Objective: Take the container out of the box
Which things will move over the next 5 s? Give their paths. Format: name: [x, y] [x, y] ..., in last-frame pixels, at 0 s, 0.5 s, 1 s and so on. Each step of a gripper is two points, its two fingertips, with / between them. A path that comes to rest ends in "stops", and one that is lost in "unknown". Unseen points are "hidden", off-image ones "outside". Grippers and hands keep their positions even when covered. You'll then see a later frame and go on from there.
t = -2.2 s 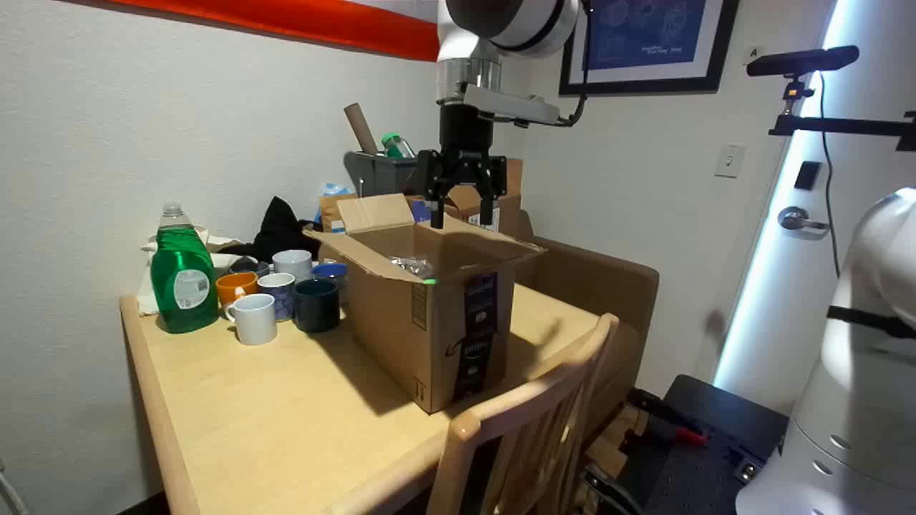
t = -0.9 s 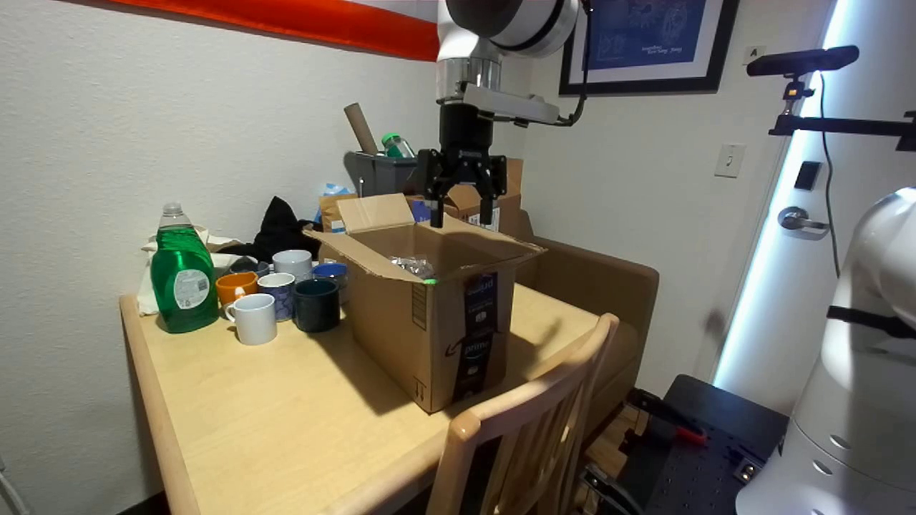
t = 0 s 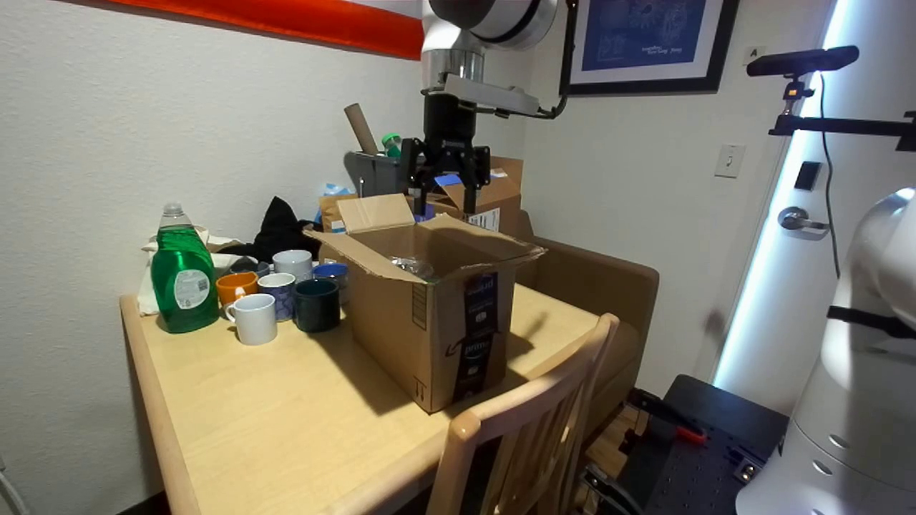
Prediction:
gripper: [466, 213]/[421, 214] [475, 211]/[432, 211] [469, 218]/[427, 218] [466, 239]/[423, 242] [473, 256]/[433, 260] [494, 250]/[456, 251] [481, 247]/[442, 249] [457, 248]/[418, 252] [456, 251]/[416, 255] [465, 254]/[425, 259] [473, 259]/[434, 264]

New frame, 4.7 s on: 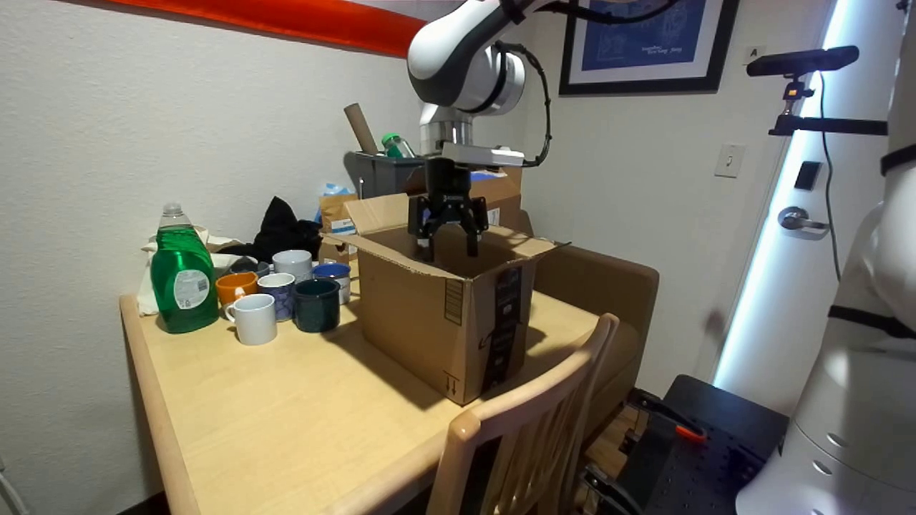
gripper: [470, 257]/[431, 261] [474, 260]/[435, 265] [477, 261]/[438, 265] [495, 266]/[458, 269] [498, 265]/[461, 268] [492, 259]/[456, 262] [483, 254]/[447, 257] [483, 260]/[447, 263] [484, 267]/[448, 272] [484, 268]/[447, 273] [477, 268]/[441, 274]

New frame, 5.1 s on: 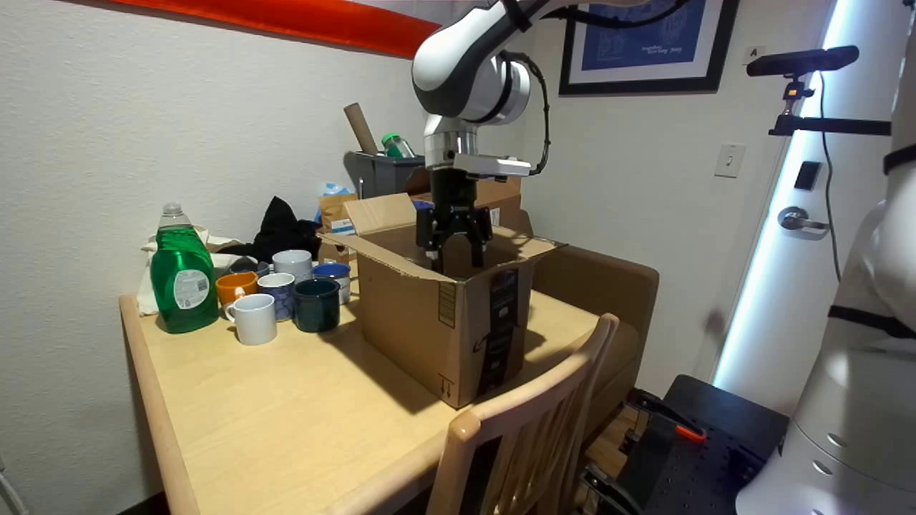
gripper: [476, 267]/[440, 274] [472, 266]/[436, 273] [471, 266]/[436, 273] [470, 267]/[434, 274] [464, 272]/[439, 278] [454, 278]/[451, 279] [454, 278]/[451, 279] [463, 273]/[440, 278] [468, 268]/[432, 275] [468, 274]/[432, 282] [462, 289]/[426, 299]

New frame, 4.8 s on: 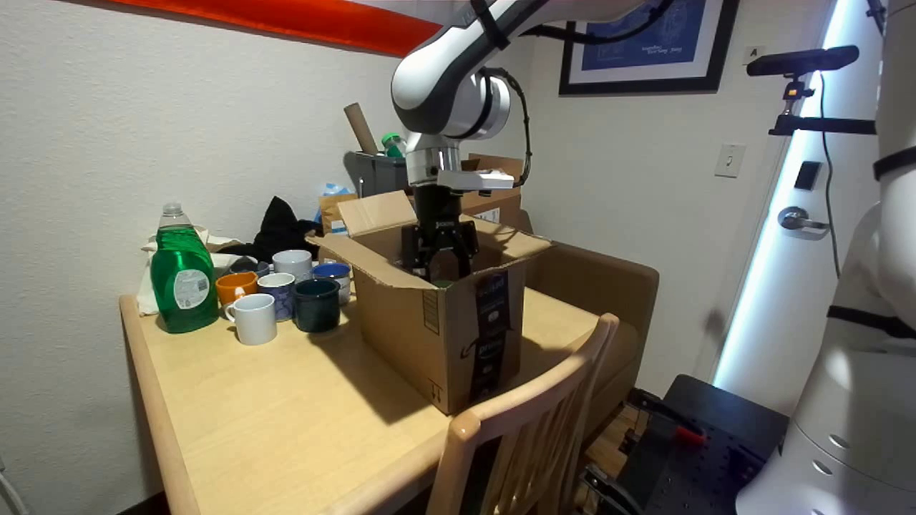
green plastic container: [441, 332] [436, 333] [435, 333] [436, 333] [441, 333] [446, 331] [448, 330] [449, 329] [452, 319] [458, 294] [464, 270]
gripper: [464, 282]/[428, 291] [458, 292]/[423, 302] [459, 297]/[423, 307] [460, 299]/[425, 310] [464, 297]/[430, 306] [470, 293]/[439, 302] [464, 290]/[443, 296] [464, 290]/[443, 296] [468, 289]/[447, 295] [476, 273]/[455, 278] [483, 234]/[462, 237]

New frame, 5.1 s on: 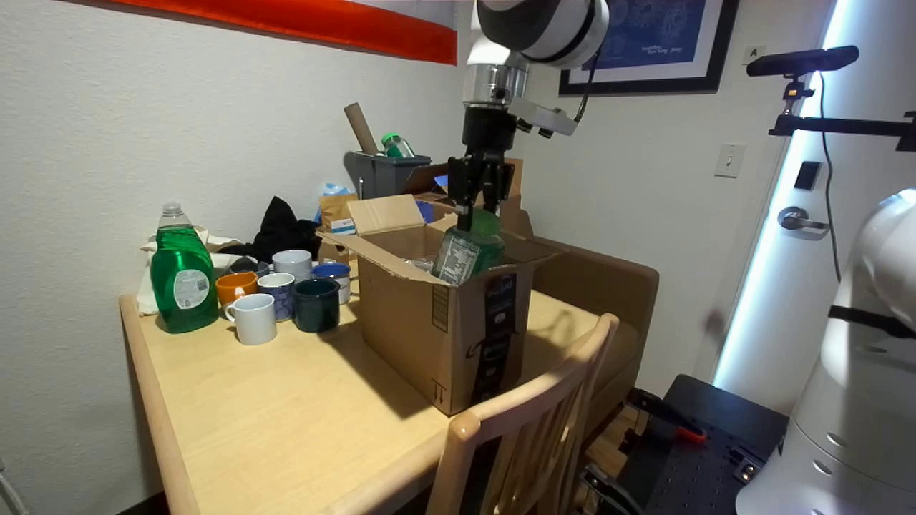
green plastic container: [465, 263] [462, 244] [457, 227] [452, 212] [447, 197] [416, 220] [379, 240] [354, 250] [342, 258] [292, 286] [240, 307]
gripper: [484, 227]/[464, 230] [485, 203]/[463, 207] [493, 155]/[470, 157] [503, 113]/[480, 113] [477, 118]/[454, 127] [429, 167]/[406, 185] [375, 174]/[351, 196] [355, 175]/[328, 197] [343, 184]/[316, 207] [301, 200]/[262, 222] [243, 218]/[179, 229]

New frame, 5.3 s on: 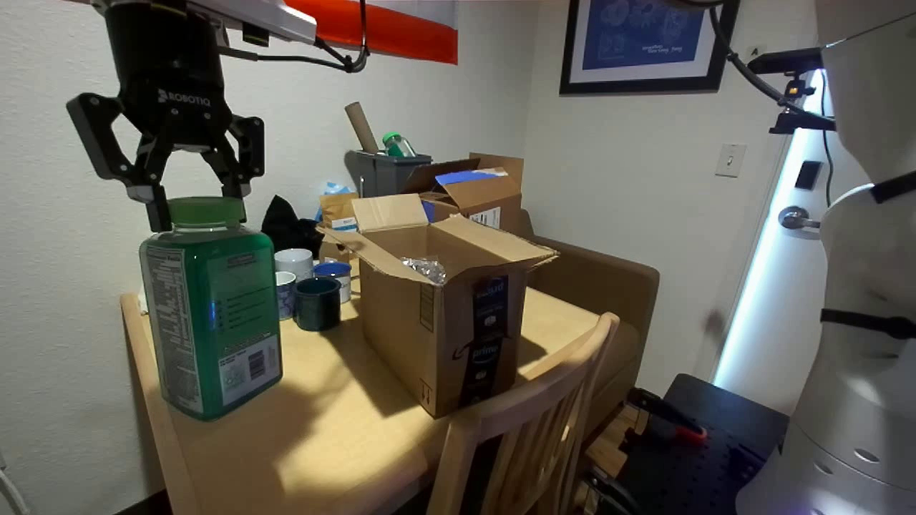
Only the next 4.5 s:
green plastic container: [213, 313] [210, 325] [233, 336] [249, 355] [254, 359] [259, 364] [265, 371] stops
gripper: [232, 224]/[165, 231] [229, 241]/[165, 247] [248, 258]/[190, 266] [261, 279]/[207, 291] [264, 288]/[218, 302] [274, 308]/[233, 323] [284, 314]/[241, 331] [293, 310]/[234, 333] [297, 315]/[239, 339] [292, 305]/[233, 327]

